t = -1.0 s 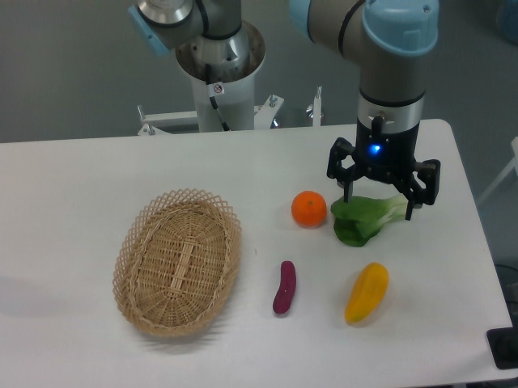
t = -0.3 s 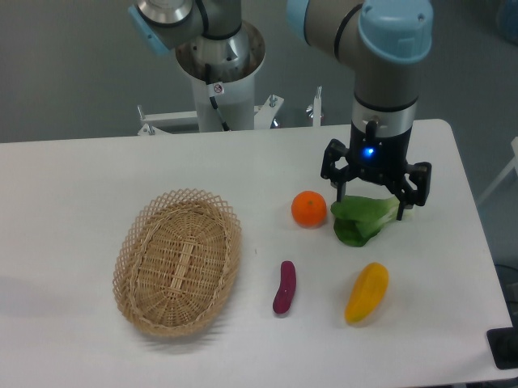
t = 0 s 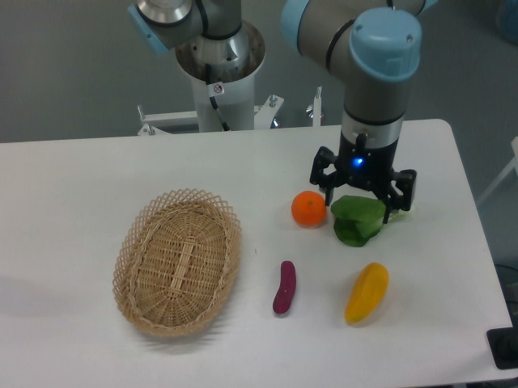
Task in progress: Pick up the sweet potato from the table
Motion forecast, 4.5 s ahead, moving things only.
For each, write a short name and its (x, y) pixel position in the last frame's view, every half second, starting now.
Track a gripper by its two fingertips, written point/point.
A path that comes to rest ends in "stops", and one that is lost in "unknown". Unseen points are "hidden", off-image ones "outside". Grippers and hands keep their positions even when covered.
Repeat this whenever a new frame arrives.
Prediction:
purple sweet potato: (285, 288) (285, 288) (285, 288) (285, 288) (285, 288) (287, 288) (292, 289) (302, 289) (330, 266) (345, 242)
gripper: (383, 218)/(331, 202) (360, 242)/(309, 229) (331, 274)/(286, 261) (312, 298)/(271, 283) (305, 302)/(264, 287) (298, 304)/(272, 296) (294, 303)/(280, 298) (305, 302)/(296, 298) (336, 282)/(326, 278) (350, 244)/(340, 239)

